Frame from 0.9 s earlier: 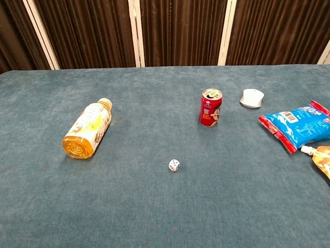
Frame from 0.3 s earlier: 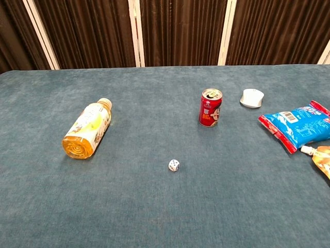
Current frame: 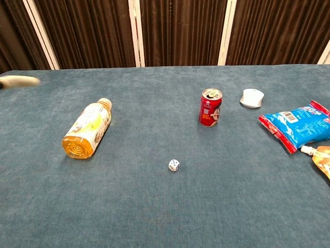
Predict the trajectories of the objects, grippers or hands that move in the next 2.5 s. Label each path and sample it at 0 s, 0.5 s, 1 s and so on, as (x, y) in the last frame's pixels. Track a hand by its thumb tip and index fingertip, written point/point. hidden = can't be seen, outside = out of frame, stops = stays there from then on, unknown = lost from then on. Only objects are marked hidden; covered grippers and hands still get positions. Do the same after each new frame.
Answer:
small white die: (174, 165) (174, 165) (174, 165) (174, 166) (164, 168) (164, 168)
left robot hand: (0, 110)/(39, 82) (95, 142)/(134, 118) (150, 176)/(182, 155) (147, 185)/(180, 162) (125, 196)/(161, 173) (97, 174)/(136, 143)

